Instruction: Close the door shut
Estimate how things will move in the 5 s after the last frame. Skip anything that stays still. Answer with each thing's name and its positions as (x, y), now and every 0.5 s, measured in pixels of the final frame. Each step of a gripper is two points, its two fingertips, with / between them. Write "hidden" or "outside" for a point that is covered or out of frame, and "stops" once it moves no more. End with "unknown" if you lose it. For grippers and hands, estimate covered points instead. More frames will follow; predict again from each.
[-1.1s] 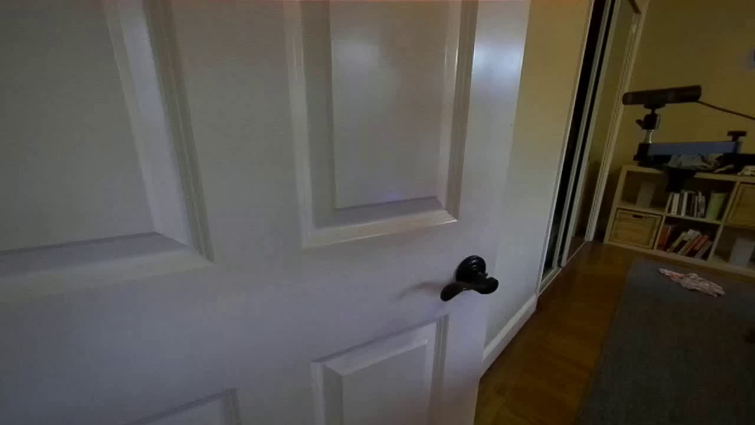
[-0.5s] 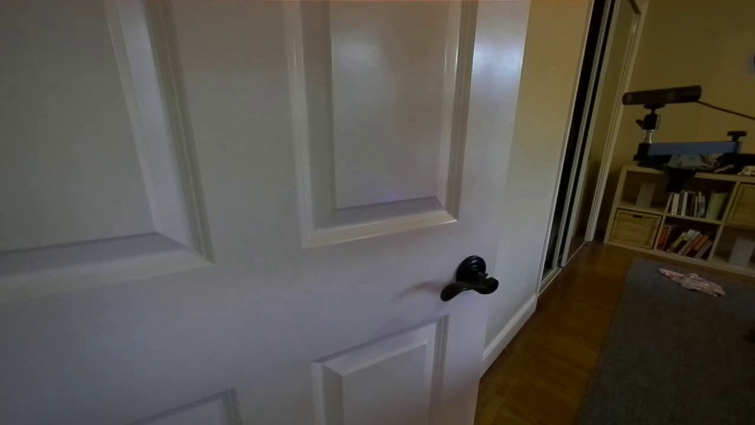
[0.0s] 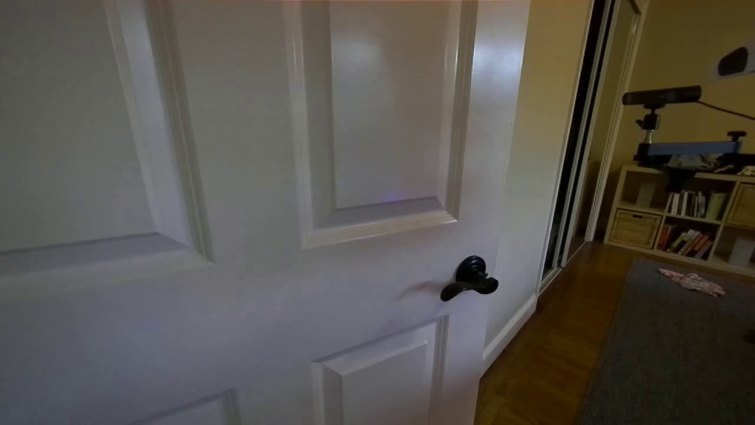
white paneled door: (271, 210) (271, 210) (271, 210) (271, 210) (271, 210) (271, 210) (271, 210) (268, 210) (260, 210) (243, 210) (228, 210)
gripper: outside (703, 238)/(660, 256) (681, 246)/(624, 261) (644, 281)/(574, 282) (580, 314)/(509, 293) (528, 301)/(471, 269) (516, 303)/(470, 273) (477, 295)/(455, 280) (462, 287)/(446, 276) (441, 273)/(428, 263) (419, 259)/(406, 250)

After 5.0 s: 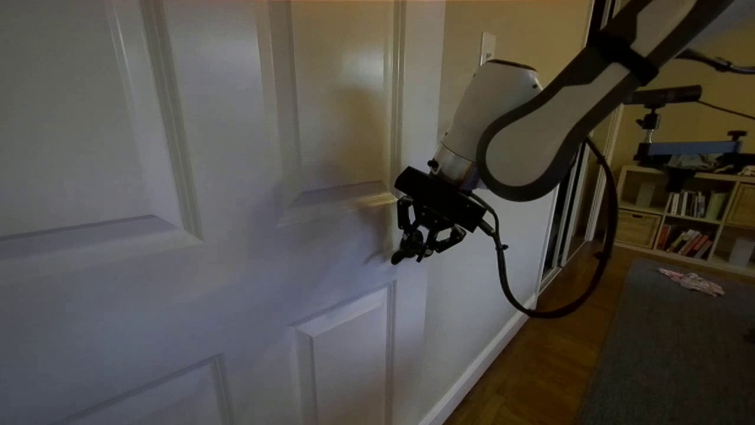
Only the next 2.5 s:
white paneled door: (228, 210) (214, 210) stops
gripper: (419, 259)/(406, 250) (397, 248)/(385, 240) (390, 245)/(378, 238) (389, 234)/(372, 226) (392, 205)/(352, 185) (480, 209)/(424, 201)

